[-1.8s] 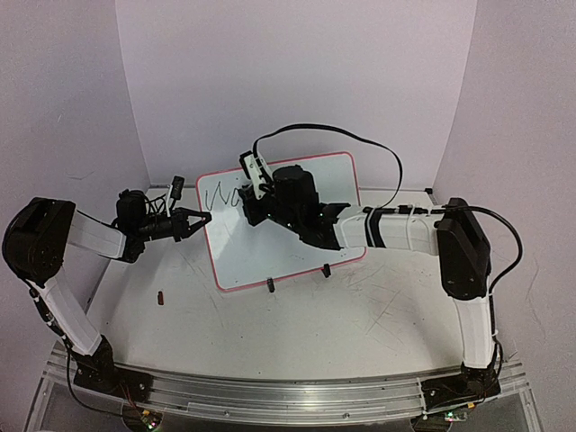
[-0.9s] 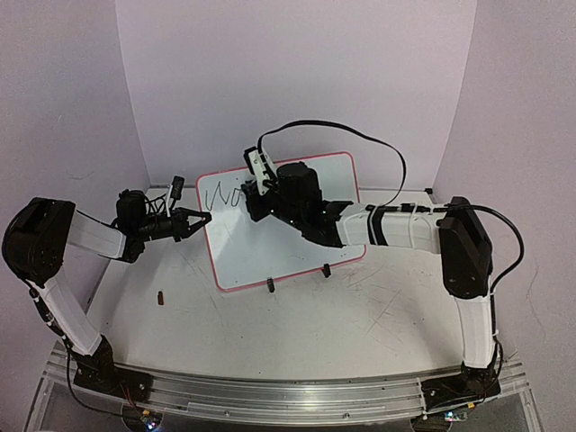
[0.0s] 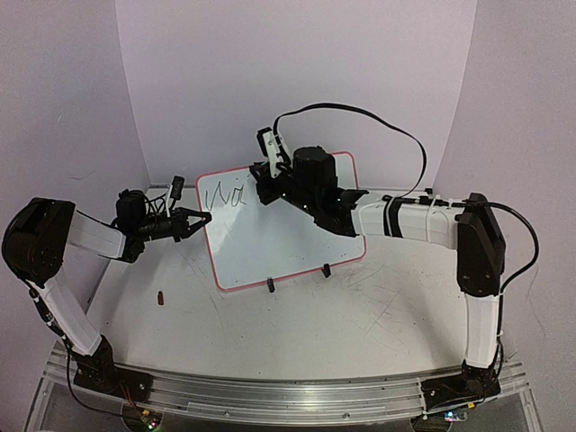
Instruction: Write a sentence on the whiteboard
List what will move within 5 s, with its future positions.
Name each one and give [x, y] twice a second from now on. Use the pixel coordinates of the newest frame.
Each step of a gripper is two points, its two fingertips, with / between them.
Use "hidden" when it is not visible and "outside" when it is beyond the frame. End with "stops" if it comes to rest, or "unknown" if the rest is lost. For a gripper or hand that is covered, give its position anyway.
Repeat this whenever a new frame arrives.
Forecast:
whiteboard marker: [252, 171] [250, 173] [250, 179] [250, 180] [249, 193] [249, 193] [258, 178] [266, 178] [261, 180] [258, 183] [259, 178]
right gripper: [249, 169]/[254, 166] [248, 171]/[252, 169] [248, 177]/[252, 175] [248, 179]/[252, 176] [246, 192]/[250, 189] [246, 192]/[250, 189] [256, 176]/[260, 173] [264, 177]/[268, 173] [258, 178]/[263, 176] [255, 181]/[260, 179] [256, 177]/[261, 174]

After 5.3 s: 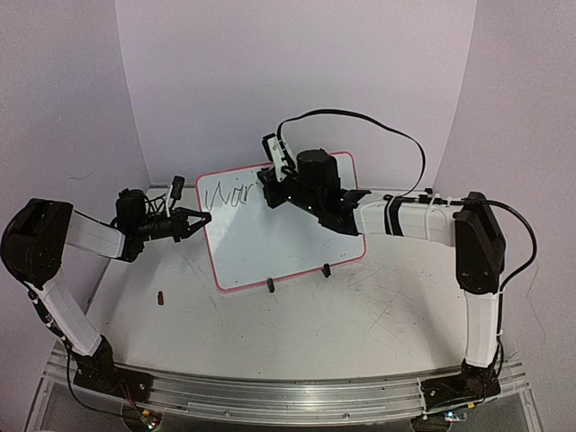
whiteboard marker: [260, 176] [257, 188] [258, 186] [265, 175] [267, 173] [269, 173] [269, 176] [268, 179] [270, 178] [275, 174] [277, 178]
right gripper: [257, 175]/[262, 172] [255, 187]/[259, 184] [255, 184]/[260, 181] [262, 173]/[267, 170] [265, 171]/[269, 169] [266, 171]/[271, 169] [266, 174]/[270, 172] [265, 177]/[270, 175] [267, 176]/[272, 174] [272, 172]/[276, 170] [275, 176]/[279, 174]

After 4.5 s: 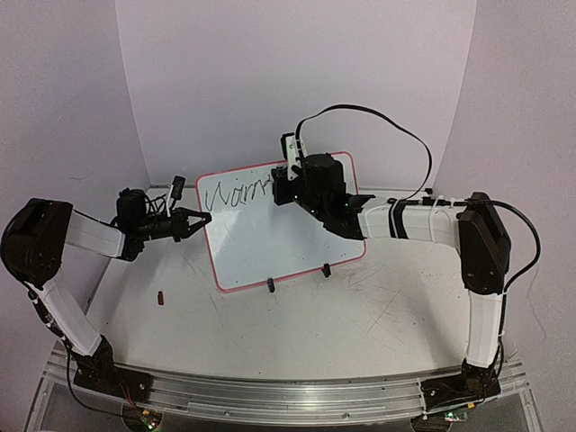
whiteboard marker: [275, 174] [277, 178] [280, 180] [287, 162] [284, 165] [283, 171] [285, 185] [283, 169] [281, 173] [289, 178] [292, 173]
right gripper: [272, 172]/[276, 170] [275, 176]/[279, 174] [278, 179]/[282, 176] [284, 160]/[289, 158] [281, 163]/[285, 160] [280, 169]/[284, 167] [283, 184]/[287, 182] [280, 167]/[285, 165] [279, 171]/[283, 169] [287, 176]/[291, 174] [289, 171]/[294, 168]

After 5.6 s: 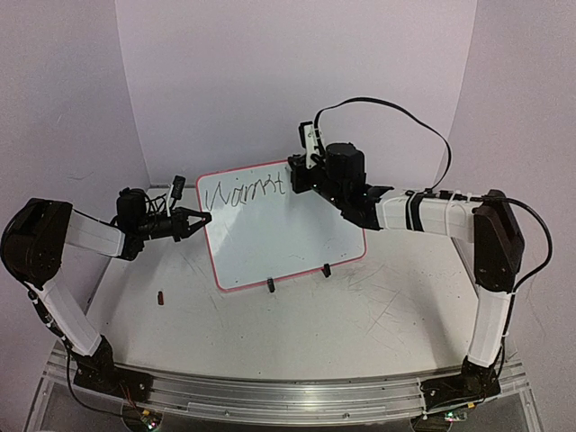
whiteboard marker: [291, 162] [291, 168] [291, 173] [292, 179] [293, 171] [298, 177] [311, 171] [285, 186] [256, 206] [240, 214] [230, 219]
right gripper: [288, 160]/[292, 158] [288, 166]/[292, 163] [288, 171]/[292, 169] [288, 177]/[292, 174] [291, 169]/[295, 166] [296, 175]/[300, 172] [309, 169]/[313, 166] [282, 185]/[286, 181] [252, 205]/[256, 201] [237, 214]/[241, 210] [226, 219]/[231, 215]

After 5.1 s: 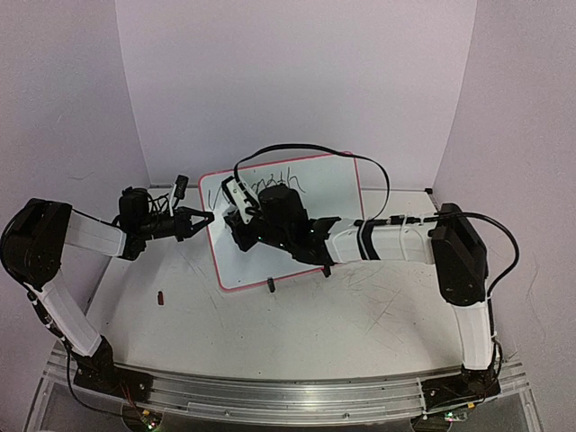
whiteboard marker: [228, 220] [271, 195] [317, 165] [327, 160] [323, 162] [322, 171] [319, 180] [315, 179] [319, 169] [319, 168] [325, 163]
right gripper: [224, 220]/[229, 216] [268, 194]/[272, 191] [313, 163]/[319, 160] [323, 158]/[328, 155] [320, 160]/[325, 157] [319, 169]/[324, 167] [316, 179]/[321, 176] [312, 178]/[316, 175] [316, 167]/[321, 164] [317, 166]/[321, 163] [321, 161]/[326, 159]

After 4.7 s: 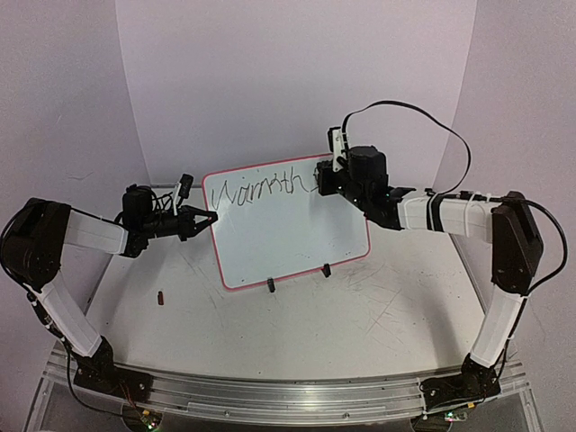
whiteboard marker: [320, 167] [327, 161] [329, 159] [329, 162] [329, 164] [329, 167] [329, 167] [331, 165] [333, 163] [334, 162] [335, 168]
right gripper: [317, 166]/[321, 163] [324, 159]/[329, 156] [326, 158]/[331, 155] [326, 160]/[331, 159] [327, 163]/[331, 160] [327, 165]/[331, 162] [326, 166]/[331, 163] [328, 163]/[333, 161] [330, 161]/[335, 159] [331, 160]/[336, 157] [332, 167]/[336, 164]

